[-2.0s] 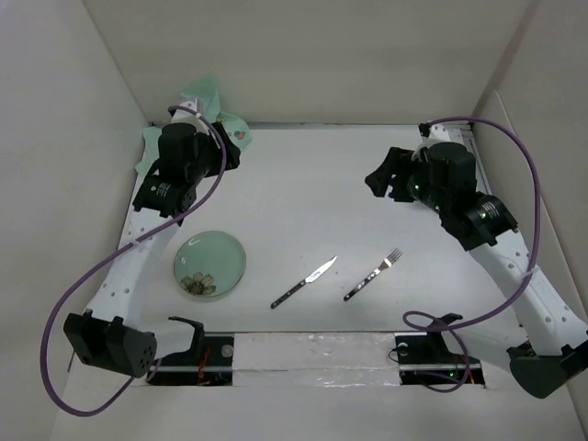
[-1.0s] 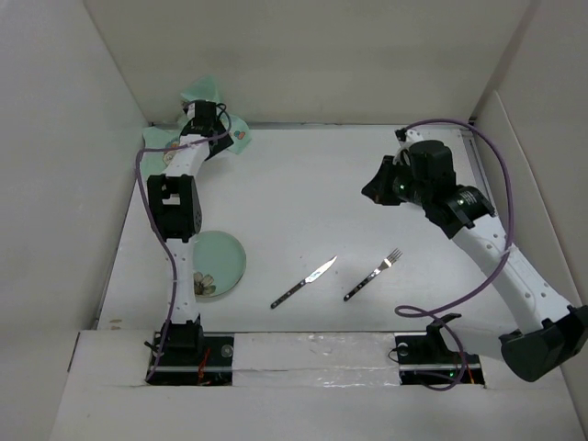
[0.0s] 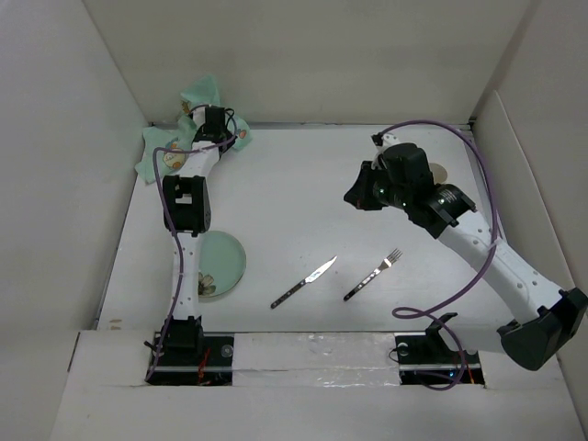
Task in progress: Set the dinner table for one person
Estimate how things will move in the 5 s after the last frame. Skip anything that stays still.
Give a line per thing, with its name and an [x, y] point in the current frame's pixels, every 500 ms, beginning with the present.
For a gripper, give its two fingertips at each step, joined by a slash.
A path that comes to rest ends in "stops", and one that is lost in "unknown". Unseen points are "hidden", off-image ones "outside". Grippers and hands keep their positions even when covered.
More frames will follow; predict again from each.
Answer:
green cartoon placemat: [193, 133] [218, 151] [272, 170] [273, 170] [273, 170] [271, 166] [267, 154] [267, 160] [285, 170] stops
robot's left gripper: [228, 144]/[229, 142] [291, 167]/[293, 166] [317, 183]/[333, 180] [206, 175]/[222, 162] [205, 187]/[220, 173] [216, 175]/[217, 173] [195, 125]/[197, 124] [195, 115]/[201, 112] [199, 161]/[207, 156] [188, 177]/[192, 172] [192, 199]/[200, 192]
robot's right gripper: [344, 196]/[344, 196] [341, 187]/[341, 187] [350, 182]/[359, 184] [332, 199]/[346, 203] [315, 186]/[330, 189] [314, 178]/[314, 178] [325, 128]/[325, 128] [353, 133]/[353, 133] [363, 142]/[365, 144] [365, 174]/[365, 174] [374, 178]/[379, 181]

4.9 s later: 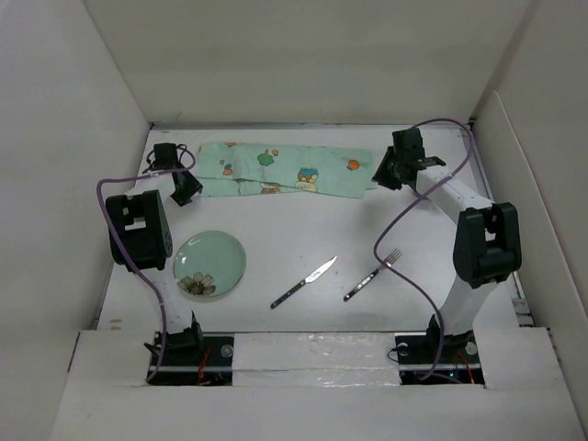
robot's left gripper: [192, 199]/[200, 192] [199, 195]/[206, 190] [196, 190]/[198, 188] [191, 197]/[201, 191] [194, 193]/[206, 186] [198, 192]/[207, 188] [198, 192]/[208, 187] [196, 192]/[208, 187] [202, 185]/[206, 184] [203, 186]/[205, 185] [203, 196]/[205, 195]
robot's right gripper: [375, 178]/[379, 180] [374, 179]/[379, 182] [371, 177]/[382, 183] [375, 176]/[384, 182] [377, 179]/[384, 184] [376, 182]/[383, 185] [379, 187]/[379, 187] [380, 204]/[380, 204] [380, 206]/[380, 206] [374, 198]/[385, 203] [377, 199]/[377, 199]

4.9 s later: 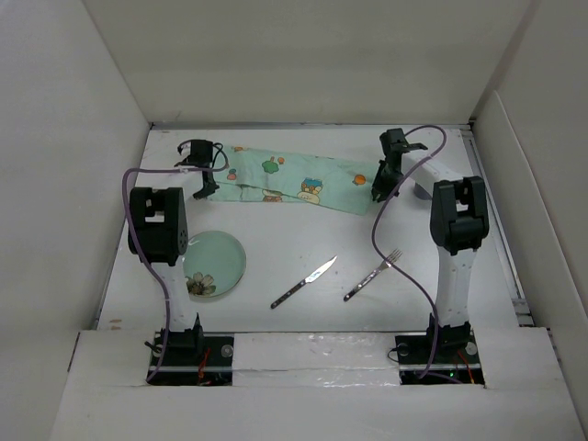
green cartoon placemat: [291, 180] [291, 182] [274, 131] [272, 145] [290, 148] [298, 114] [295, 150] [298, 174] [303, 184] stops
robot's left gripper: [203, 195]/[205, 194] [204, 185]/[206, 184] [155, 85]/[157, 84] [144, 71]/[146, 69] [158, 72]/[161, 71] [180, 80]/[182, 78] [201, 181]/[202, 179] [207, 213]/[209, 211] [210, 224]/[212, 222] [204, 229]/[209, 225] [199, 206]/[207, 201]
robot's right gripper: [376, 199]/[378, 200] [377, 199]/[377, 199] [394, 121]/[394, 121] [396, 108]/[396, 108] [407, 74]/[407, 74] [405, 64]/[405, 64] [393, 152]/[393, 152] [390, 199]/[390, 199] [396, 217]/[396, 217] [395, 217]/[395, 217] [393, 203]/[397, 205]

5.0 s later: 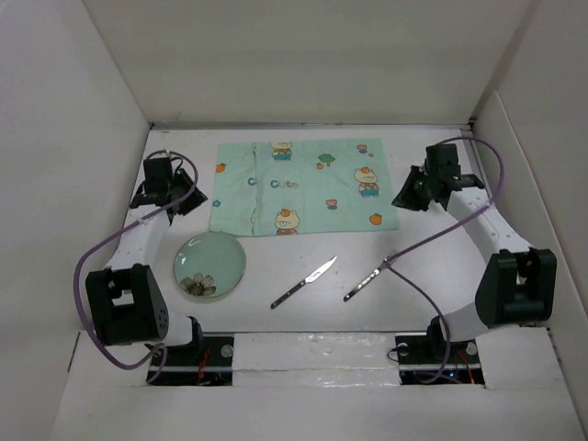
green flower plate: [210, 264] [210, 264] [210, 264] [209, 270] [233, 231] [293, 155] [300, 173] [302, 178] stops
robot's left gripper: [200, 202]/[206, 198] [208, 182]/[211, 180] [215, 189]/[223, 186] [216, 191]/[224, 188] [198, 166]/[210, 163] [229, 180]/[239, 180] [265, 199]/[275, 200] [269, 204]/[279, 205] [279, 203]/[292, 207] [354, 261]/[367, 274] [362, 271]/[373, 283]
robot's right gripper: [392, 202]/[393, 203] [282, 239]/[288, 239] [245, 259]/[256, 260] [230, 269]/[230, 269] [248, 242]/[248, 242] [319, 166]/[319, 166] [322, 180]/[322, 180] [324, 188]/[324, 188] [326, 176]/[336, 184] [426, 136]/[426, 136] [420, 158]/[424, 161]

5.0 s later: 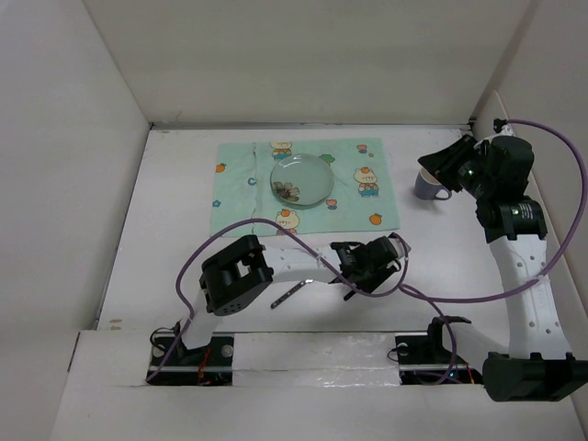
black-handled fork: [373, 275] [368, 269] [274, 190] [251, 177] [252, 182] stops
black-handled knife: [304, 282] [304, 282] [304, 282] [304, 282] [304, 282] [304, 282] [304, 282] [303, 281] [300, 279] [306, 280] [318, 282]
robot's left gripper: [362, 272]/[372, 284] [360, 269]/[363, 272] [259, 173]/[264, 173] [250, 190]/[254, 190] [250, 192]/[254, 192] [245, 191]/[254, 191] [237, 174]/[248, 172] [243, 196]/[255, 195] stops
robot's right gripper: [420, 158]/[424, 161] [421, 151]/[425, 154] [394, 161]/[397, 164] [363, 201]/[368, 203] [345, 219]/[350, 220] [315, 237]/[328, 238] [288, 277]/[304, 274] [285, 288]/[305, 287] [292, 279]/[303, 279] [303, 283]/[315, 281] [312, 288]/[312, 288]

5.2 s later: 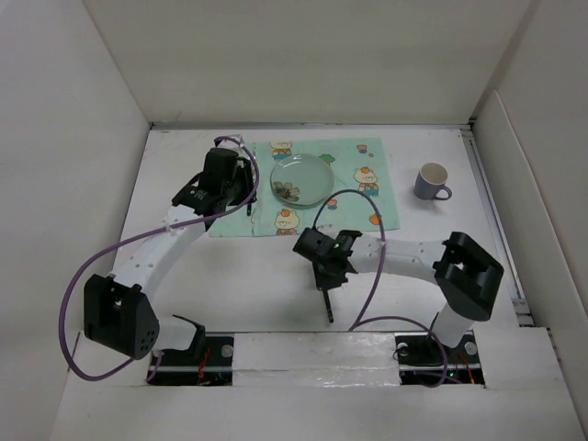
black-handled knife: [323, 283] [354, 177] [354, 174] [349, 181] [348, 187] stops
purple-grey mug: [432, 182] [432, 182] [432, 182] [432, 182] [432, 182] [432, 182] [432, 182] [432, 180] [426, 166] [377, 131] [373, 144]
robot's left gripper: [243, 192]/[255, 191] [250, 181]/[262, 181] [253, 179]/[265, 178] [255, 183]/[266, 182] [255, 182]/[267, 181] [262, 181]/[265, 181] [259, 181]/[266, 181] [259, 182]/[266, 182] [259, 182]/[266, 182] [256, 178]/[263, 178] [251, 175]/[258, 175]
robot's right gripper: [326, 286]/[326, 286] [354, 185]/[354, 185] [354, 179]/[354, 179] [348, 187]/[348, 187] [343, 189]/[353, 190] [418, 139]/[418, 139] [449, 163]/[458, 170] [440, 177]/[449, 184] [444, 170]/[444, 170] [391, 129]/[392, 130] [385, 148]/[385, 148]

